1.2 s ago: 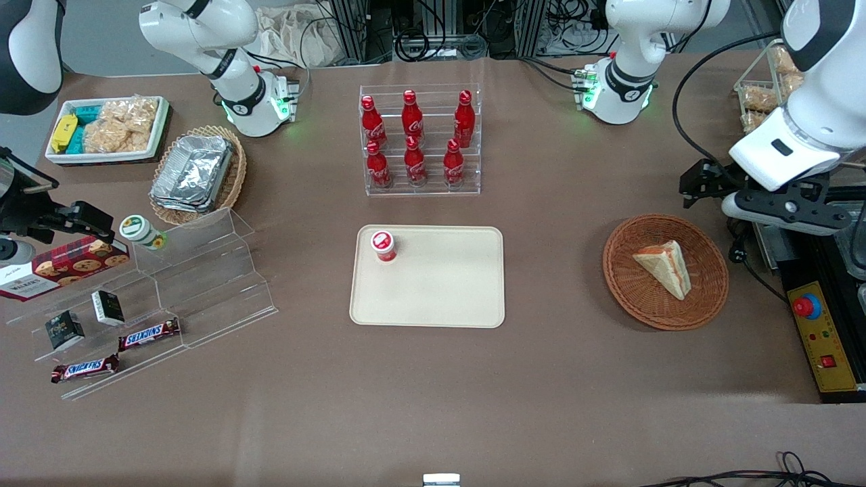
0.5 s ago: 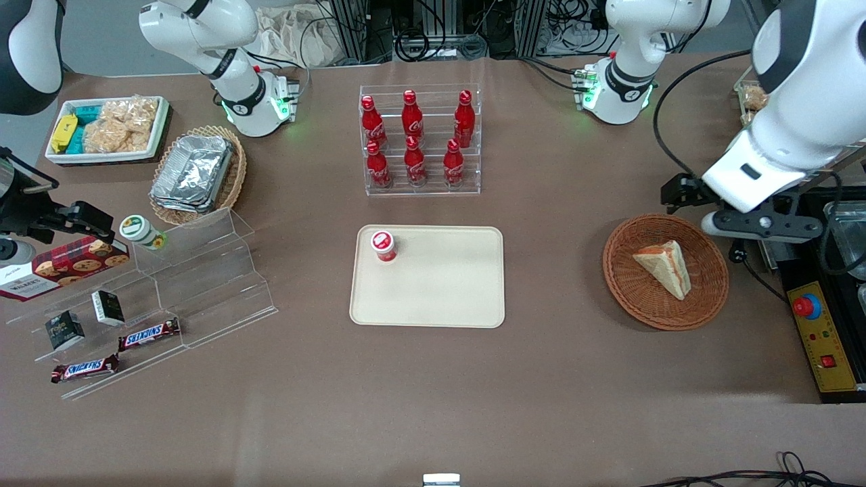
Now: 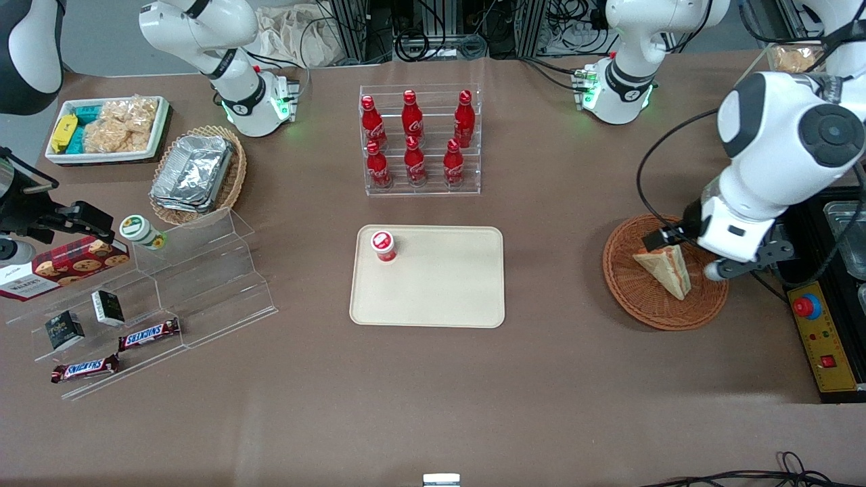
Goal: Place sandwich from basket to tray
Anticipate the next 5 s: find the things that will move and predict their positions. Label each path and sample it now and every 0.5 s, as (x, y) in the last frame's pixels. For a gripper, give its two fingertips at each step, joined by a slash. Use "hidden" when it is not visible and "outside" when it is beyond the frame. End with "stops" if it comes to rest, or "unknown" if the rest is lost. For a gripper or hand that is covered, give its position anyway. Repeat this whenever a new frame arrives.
triangular sandwich: (666, 268) (666, 268) (666, 268) (666, 268) (670, 271) (677, 277) (681, 285) hidden hidden hidden hidden
gripper: (652, 256)/(693, 242) (665, 282)/(688, 255) (658, 279)/(677, 251) (665, 275)/(687, 247) (664, 277)/(682, 252) (679, 278)/(686, 268) (691, 287)/(696, 281) (658, 279)/(667, 275) (534, 260)/(543, 259) (473, 271)/(481, 270) (465, 276)/(471, 276)

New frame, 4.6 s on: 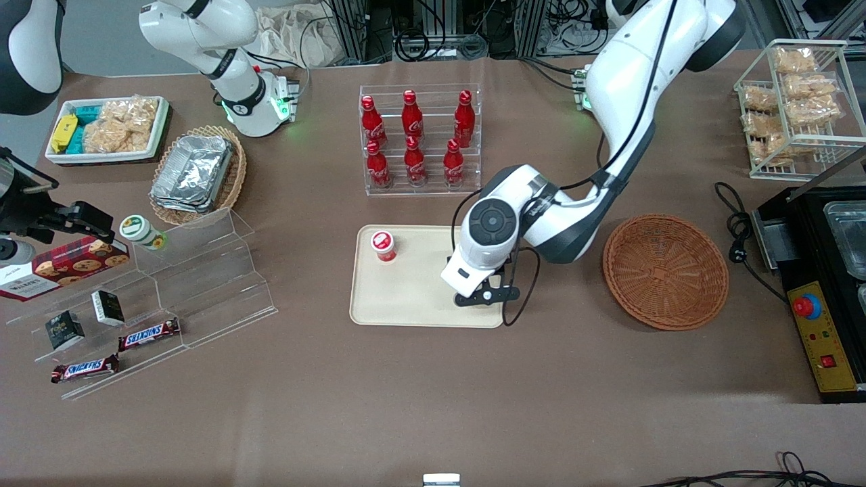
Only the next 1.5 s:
gripper: (473, 273)/(480, 272) (462, 276)/(471, 275) (453, 287)/(488, 283) (521, 281)/(566, 274)

